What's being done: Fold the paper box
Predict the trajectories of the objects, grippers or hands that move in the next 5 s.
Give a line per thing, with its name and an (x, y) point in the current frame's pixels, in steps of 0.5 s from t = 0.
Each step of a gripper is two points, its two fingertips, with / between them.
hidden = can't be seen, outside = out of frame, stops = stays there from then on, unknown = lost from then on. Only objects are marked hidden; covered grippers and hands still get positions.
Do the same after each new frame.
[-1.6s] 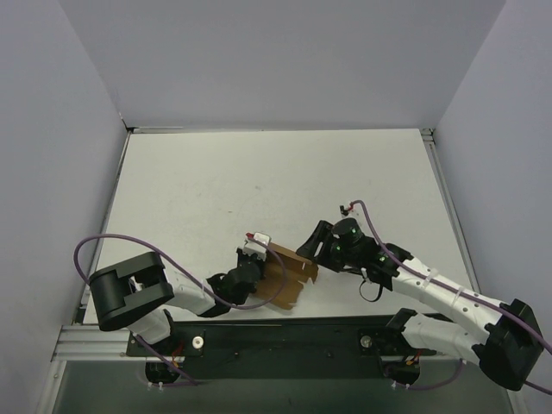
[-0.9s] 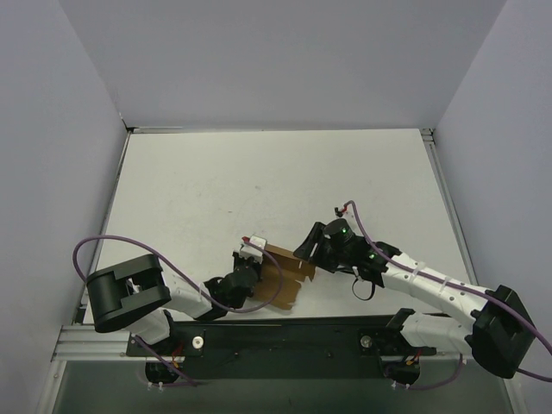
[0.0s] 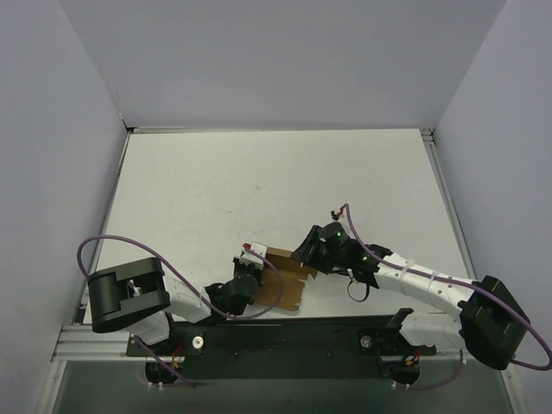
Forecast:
robot's right gripper: (293, 255)/(305, 261) (292, 252)/(301, 259) (295, 251)/(300, 256) (300, 248)/(303, 251) (305, 244)/(317, 254) (294, 266)/(309, 268) (293, 266)/(304, 269) (303, 268)/(313, 272) (303, 264)/(313, 268) (307, 267)/(311, 268) (301, 266)/(305, 266)

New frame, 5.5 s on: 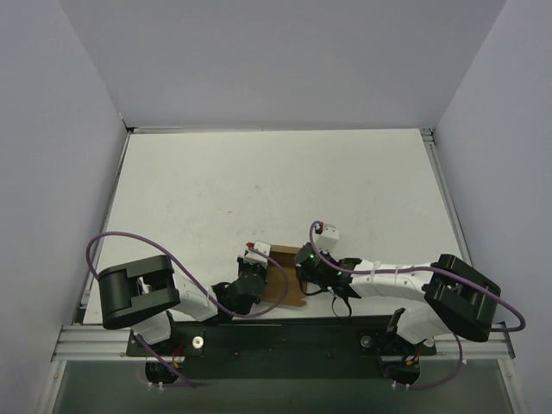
robot's left gripper: (261, 253)/(262, 253) (262, 252)/(263, 252) (261, 251)/(262, 251) (261, 251)/(262, 251) (261, 251)/(262, 251) (261, 252)/(262, 253) (263, 253)/(265, 253) (264, 254)/(266, 255) (266, 254)/(267, 255) (266, 253)/(268, 254) (267, 248)/(278, 255)
robot's right gripper: (296, 267)/(300, 267) (287, 272)/(305, 273) (319, 248)/(332, 252) (321, 264)/(333, 266) (304, 268)/(316, 267) (302, 272)/(314, 269) (297, 277)/(307, 272) (298, 275)/(308, 270) (301, 264)/(312, 259) (303, 255)/(310, 253) (307, 255)/(314, 253)

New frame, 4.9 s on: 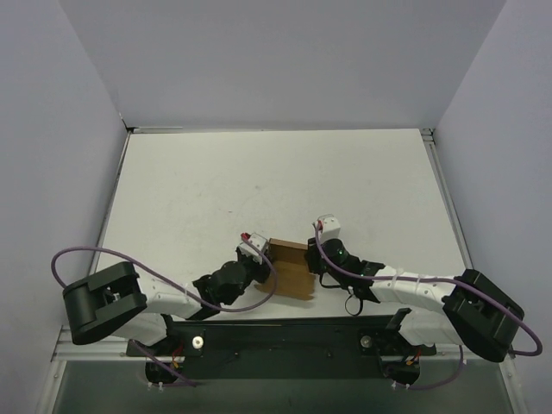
brown paper box: (288, 269) (291, 274) (292, 277) (292, 279) (292, 281) (292, 279) (291, 277) stops
robot's left gripper: (266, 249)/(276, 254) (257, 240)/(275, 257) (257, 248)/(271, 265) (259, 252)/(271, 268) (269, 260)/(275, 273) (270, 262)/(273, 267) (267, 260)/(270, 265) stops
robot's right gripper: (306, 255)/(313, 253) (311, 258)/(317, 255) (304, 261)/(309, 258) (303, 262)/(308, 259) (302, 262)/(307, 258) (303, 262)/(309, 258) (305, 260)/(315, 254) (317, 251)/(330, 247) (311, 258)/(319, 255) (306, 257)/(313, 254) (304, 255)/(310, 251)

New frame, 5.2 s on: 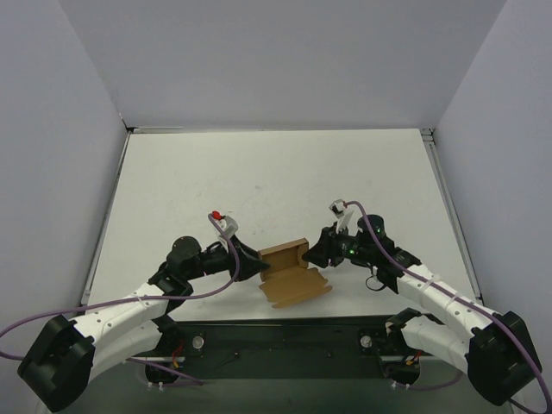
brown paper box: (291, 273) (291, 273) (291, 271) (290, 267) (290, 264) (290, 263) (289, 263) (283, 256) (287, 254) (284, 249) (281, 248)
robot's left gripper: (266, 258)/(270, 264) (267, 259)/(270, 265) (265, 255)/(269, 262) (264, 253)/(269, 258) (264, 251)/(269, 257) (265, 251)/(270, 256) (264, 246)/(269, 250) (257, 246)/(264, 249) (261, 257)/(266, 256) (261, 259)/(272, 256) (246, 263)/(262, 259)
robot's right gripper: (303, 255)/(310, 251) (302, 255)/(306, 253) (303, 252)/(307, 249) (302, 247)/(307, 245) (302, 244)/(306, 243) (303, 244)/(307, 243) (307, 247)/(321, 243) (311, 254)/(329, 249) (314, 268)/(332, 269) (306, 270)/(324, 273) (305, 258)/(322, 261)

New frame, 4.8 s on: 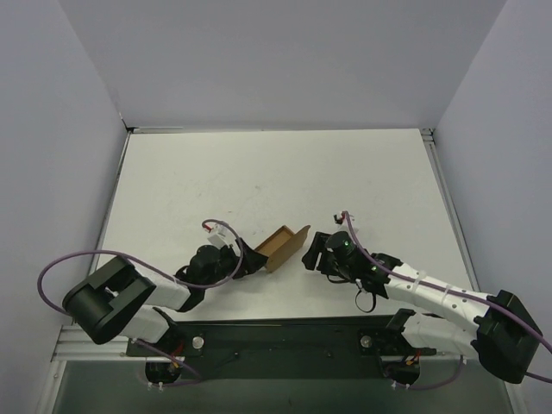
robot's left gripper: (253, 261)/(268, 257) (235, 248)/(253, 246) (253, 239)/(266, 240) (271, 261)/(283, 264) (275, 259)/(287, 263) (255, 217)/(272, 226) (256, 224)/(272, 236) (259, 214)/(272, 226) (266, 211)/(275, 222) (269, 215)/(273, 220) (271, 215)/(273, 217)
robot's right gripper: (303, 259)/(321, 262) (306, 258)/(323, 261) (306, 251)/(319, 255) (299, 235)/(311, 239) (298, 225)/(313, 230) (325, 220)/(342, 223) (313, 250)/(330, 247) (309, 249)/(321, 245) (309, 247)/(317, 245) stops

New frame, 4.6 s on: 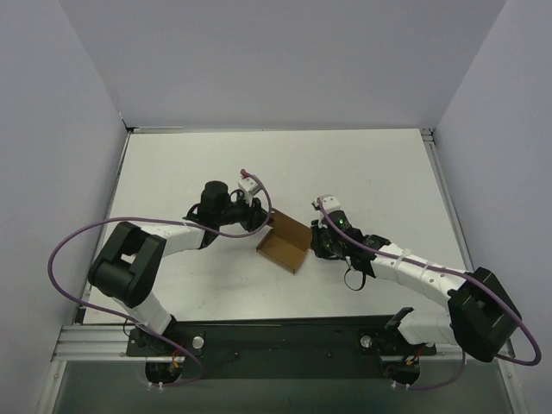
brown paper box: (285, 241) (287, 239) (287, 238) (286, 241) (277, 252) (281, 254) (290, 249) (291, 242) (297, 238) (300, 242) (303, 243)
robot's left gripper: (269, 215)/(273, 219) (273, 215)/(274, 217) (274, 216)/(275, 217) (254, 211)/(267, 224) (255, 214)/(264, 226) (261, 223)/(264, 227) (269, 228)/(269, 228) (268, 224)/(268, 224) (275, 221)/(275, 221) (279, 226)/(279, 226) (283, 228)/(283, 228)
robot's right gripper: (311, 245)/(315, 243) (312, 243)/(316, 242) (313, 243)/(316, 242) (311, 254)/(314, 251) (305, 260)/(307, 257) (306, 261)/(309, 259) (317, 248)/(320, 246) (312, 237)/(316, 236) (316, 230)/(320, 229) (318, 234)/(322, 234) (322, 237)/(326, 238)

